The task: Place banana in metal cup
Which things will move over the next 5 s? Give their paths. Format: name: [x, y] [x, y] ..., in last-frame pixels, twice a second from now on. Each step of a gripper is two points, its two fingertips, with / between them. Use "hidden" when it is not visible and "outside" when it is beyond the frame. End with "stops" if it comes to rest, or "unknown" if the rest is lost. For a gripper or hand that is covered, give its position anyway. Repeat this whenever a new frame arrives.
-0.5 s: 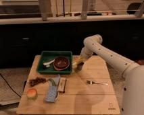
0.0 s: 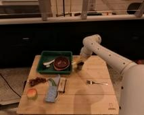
robot's right gripper: [84, 64]/[79, 57] [86, 66]/[79, 55] [86, 66]/[79, 55] [86, 64]/[79, 53] stops

